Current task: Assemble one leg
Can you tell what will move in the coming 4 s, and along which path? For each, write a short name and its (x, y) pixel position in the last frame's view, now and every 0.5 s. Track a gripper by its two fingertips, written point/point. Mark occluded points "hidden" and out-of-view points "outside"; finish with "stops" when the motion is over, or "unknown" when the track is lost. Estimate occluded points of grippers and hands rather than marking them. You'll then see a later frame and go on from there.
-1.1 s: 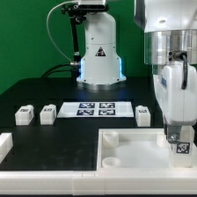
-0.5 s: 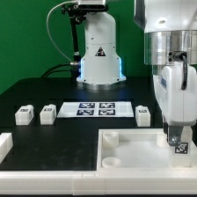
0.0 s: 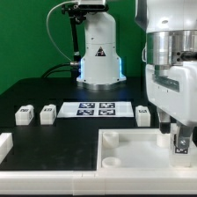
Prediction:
gripper: (168, 133)/(180, 144) (167, 133)/outside (166, 135)/outside (162, 140)/(194, 141) (169, 139)/(188, 142) (173, 137)/(181, 143) (178, 137)/(176, 143) (178, 136)/(175, 145) (185, 128)/(183, 139)

